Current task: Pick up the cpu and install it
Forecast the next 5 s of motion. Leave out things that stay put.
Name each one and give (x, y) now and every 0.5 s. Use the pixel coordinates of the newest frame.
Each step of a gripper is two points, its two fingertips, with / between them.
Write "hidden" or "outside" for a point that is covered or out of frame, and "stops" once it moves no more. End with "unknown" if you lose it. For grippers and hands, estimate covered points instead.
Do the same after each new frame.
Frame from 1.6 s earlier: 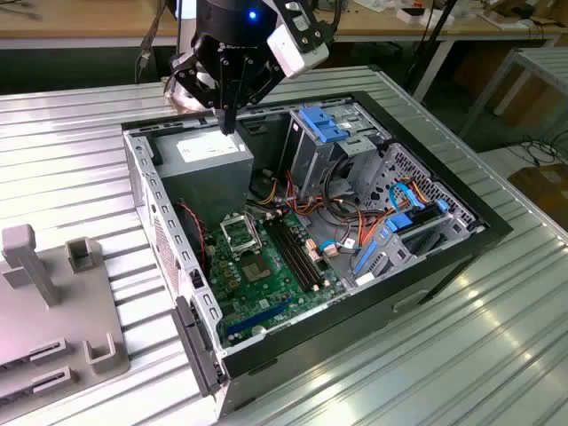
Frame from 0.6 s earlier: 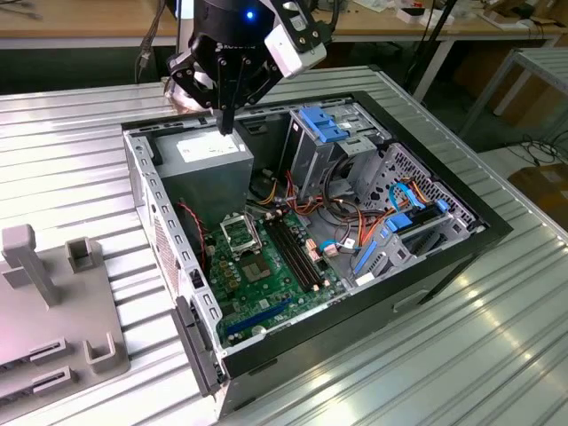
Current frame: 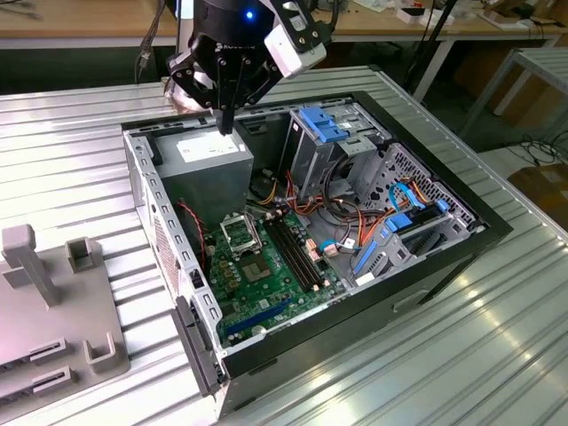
gripper: (225, 130)/(224, 130) (222, 130)/(222, 130) (220, 131)/(219, 131) (218, 131)/(217, 131) (216, 131)/(216, 131) (215, 131)/(214, 132) (213, 132)/(213, 132) (212, 132)/(211, 132) stops

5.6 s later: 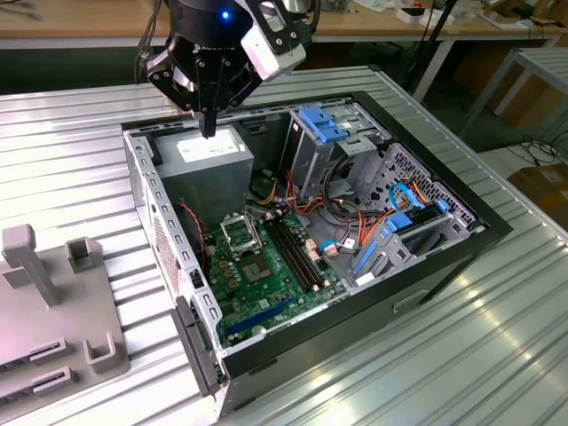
gripper: (207, 133)/(207, 133) (206, 133)/(205, 133) (205, 133)/(204, 133) (204, 133)/(203, 133) (203, 134)/(202, 134) (201, 134)/(201, 134) (200, 134)/(200, 134) (199, 134)/(199, 134) stops

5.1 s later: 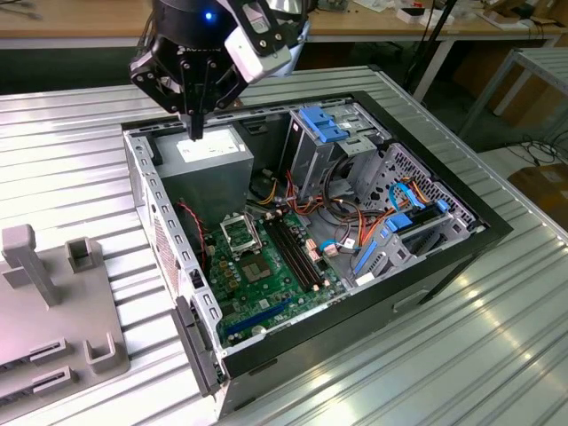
gripper: (195, 135)/(195, 135) (193, 135)/(193, 135) (192, 136)/(191, 136) (189, 136)/(189, 136) (188, 137)/(187, 137) (186, 137)/(185, 137) (184, 137)/(184, 137) (183, 138)/(182, 138) (180, 138)/(180, 138) (178, 139)/(177, 139) (174, 139)/(173, 139)

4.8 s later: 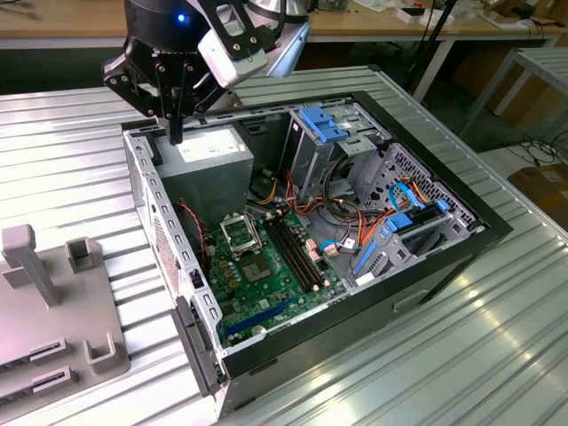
gripper: (175, 139)/(175, 139) (172, 140)/(171, 140) (169, 140)/(169, 140) (167, 141)/(166, 141) (163, 141)/(163, 141) (160, 142)/(160, 142) (158, 143)/(157, 143) (155, 143)/(155, 143) (153, 143)/(152, 144) (149, 144)/(149, 144) (146, 145)/(145, 145)

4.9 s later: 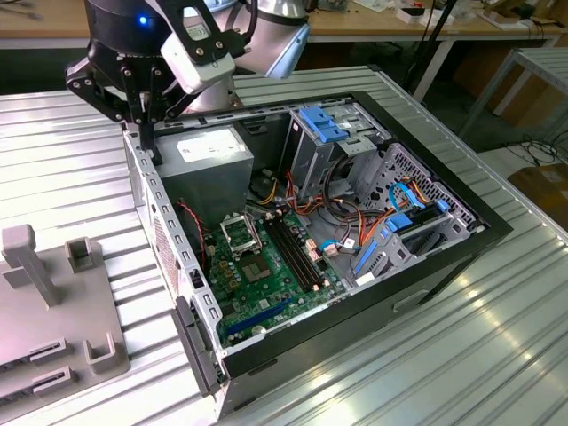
gripper: (147, 145)/(146, 145) (143, 145)/(143, 145) (139, 146)/(139, 146) (137, 146)/(137, 146) (135, 147)/(135, 147) (134, 147)/(133, 147) (131, 147)/(130, 148) (130, 148)/(129, 148) (129, 148)/(128, 148) (126, 148)/(126, 148) (124, 148)/(123, 149)

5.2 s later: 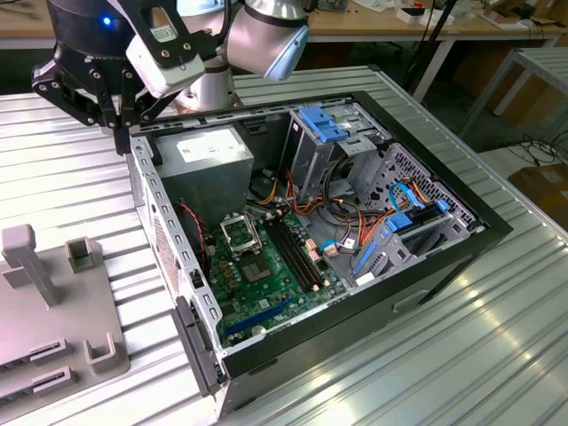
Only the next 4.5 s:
gripper: (123, 149)/(122, 149) (119, 149)/(118, 149) (114, 150)/(113, 150) (109, 151)/(108, 151) (102, 152)/(101, 152) (92, 154)/(91, 154) (79, 156)/(78, 156) (66, 158)/(66, 158) (57, 159)/(56, 159) (51, 160)/(50, 160)

